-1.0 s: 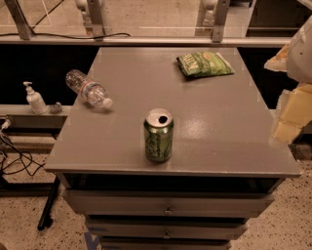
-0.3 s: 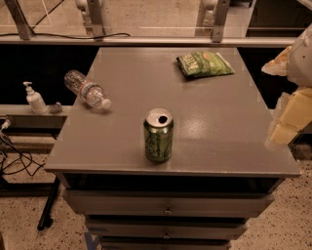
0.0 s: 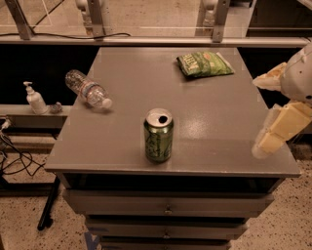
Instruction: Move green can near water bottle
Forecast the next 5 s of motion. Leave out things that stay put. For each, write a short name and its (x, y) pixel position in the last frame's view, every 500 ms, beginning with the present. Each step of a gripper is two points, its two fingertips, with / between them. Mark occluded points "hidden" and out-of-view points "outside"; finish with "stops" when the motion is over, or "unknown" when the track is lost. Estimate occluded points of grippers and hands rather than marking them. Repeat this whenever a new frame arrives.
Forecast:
green soda can: (158, 136) (158, 136) (158, 136) (157, 136) (157, 130) (158, 116) (159, 96) (148, 89) (136, 87) (127, 89) (120, 93)
white gripper with yellow fingers: (253, 82)/(256, 154) (218, 100)/(219, 168) (185, 108)/(183, 167) (158, 113)/(153, 154) (152, 109)/(146, 138) (153, 96)/(147, 122) (155, 76)/(148, 101) (144, 71)/(136, 93) (133, 71)/(125, 92) (124, 74)/(116, 94) (117, 76)/(109, 96)

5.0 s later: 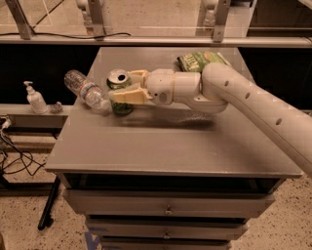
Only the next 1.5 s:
white gripper with yellow fingers: (117, 76)/(109, 96) (116, 76)/(108, 95) (116, 76)/(108, 95) (121, 74)/(115, 103)

